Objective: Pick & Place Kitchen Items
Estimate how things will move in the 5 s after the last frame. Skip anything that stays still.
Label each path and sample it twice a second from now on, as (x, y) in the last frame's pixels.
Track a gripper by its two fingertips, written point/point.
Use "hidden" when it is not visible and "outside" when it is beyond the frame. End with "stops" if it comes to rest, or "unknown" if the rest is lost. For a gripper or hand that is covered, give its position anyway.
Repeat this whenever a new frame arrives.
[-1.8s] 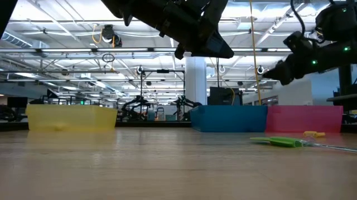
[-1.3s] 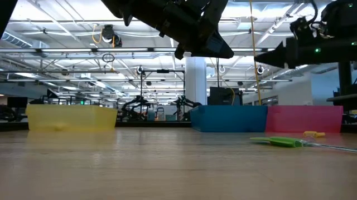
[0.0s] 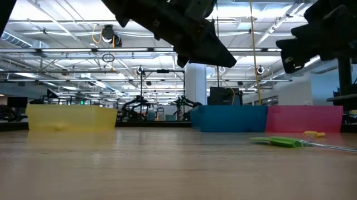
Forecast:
yellow spatula with clear handle: (312, 136) (312, 136) (312, 136) (312, 136) (314, 137) (318, 136) (317, 135) (313, 133) (310, 132) (306, 131) (301, 132)
robot's right gripper: (296, 49)/(283, 58) (303, 92)/(286, 95) (317, 123)/(297, 119) (321, 140)/(300, 135) (315, 138)/(314, 138) (307, 119)/(298, 119) (323, 127)/(306, 127) (323, 120)/(306, 118) (316, 106)/(306, 113) (329, 131)/(317, 129) (332, 143)/(324, 141)

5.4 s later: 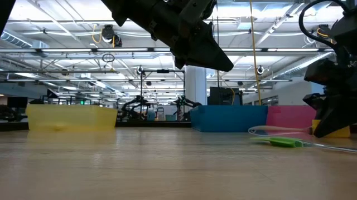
yellow spatula with clear handle: (301, 130) (274, 86) (261, 61) (272, 99) hidden hidden hidden hidden hidden hidden hidden
robot's left gripper: (230, 68)/(231, 67) (230, 68)/(231, 67) (230, 68)/(232, 67) (230, 68)/(232, 67) (230, 68)/(231, 67) (230, 68)/(232, 67) (230, 68)/(232, 67) (231, 67)/(232, 66) (235, 60)/(237, 59) (243, 48)/(244, 46) (242, 59)/(242, 58)
robot's right gripper: (323, 138)/(321, 137) (287, 92)/(285, 93) (270, 65)/(271, 64) (278, 97)/(279, 97) (289, 116)/(290, 115) (282, 113)/(286, 113) (264, 97)/(269, 98) (251, 66)/(250, 71) (285, 35)/(272, 47) (279, 71)/(271, 80) (271, 102)/(269, 108)

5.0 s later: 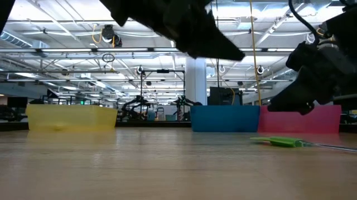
green spatula with clear handle: (304, 144) (304, 144) (304, 144) (304, 144) (304, 143) (301, 140) (300, 126) (302, 90) (289, 71) (286, 97) hidden
robot's left gripper: (242, 59)/(242, 58) (251, 95)/(252, 95) (244, 107)/(246, 111) (213, 114)/(212, 118) (206, 90)/(203, 93) (206, 91)/(203, 95) (205, 92)/(204, 94) (206, 90)/(206, 90) (215, 79)/(216, 76) (229, 61)/(232, 54) (230, 59)/(233, 53)
robot's right gripper: (271, 102)/(269, 108) (274, 111)/(272, 117) (274, 78)/(265, 88) (268, 97)/(265, 104) (273, 139)/(273, 142) (267, 153)/(267, 152) (265, 137)/(264, 137) (259, 86)/(259, 86) (257, 56)/(258, 56) (261, 85)/(262, 85) (270, 95)/(270, 95)

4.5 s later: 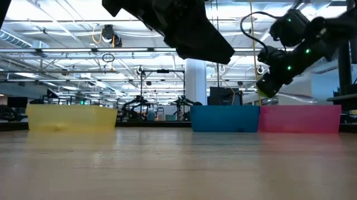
robot's left gripper: (229, 61)/(232, 54) (230, 59)/(233, 53) (230, 61)/(233, 55) (222, 65)/(226, 64) (194, 14)/(195, 7) (146, 12)/(148, 7) (104, 27)/(107, 24) (89, 31)/(89, 24) (83, 24)/(78, 16) (80, 27)/(75, 19) (83, 22)/(75, 15)
robot's right gripper: (261, 85)/(262, 85) (270, 95)/(270, 95) (280, 106)/(283, 105) (258, 91)/(262, 91) (242, 56)/(242, 58) (226, 22)/(226, 22) (232, 7)/(232, 8) (259, 14)/(258, 14) (273, 19)/(273, 19) (283, 21)/(283, 21) (285, 22)/(284, 23)

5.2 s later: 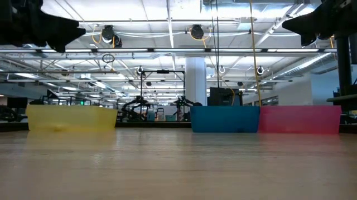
robot's left gripper: (86, 30)/(79, 24) (86, 36)/(78, 29) (86, 42)/(78, 37) (86, 46)/(78, 41) (86, 44)/(78, 39) stops
robot's right gripper: (285, 22)/(284, 23) (276, 41)/(276, 41) (276, 45)/(276, 45) (279, 62)/(278, 62) (279, 62)/(279, 63) (277, 48)/(277, 48) stops

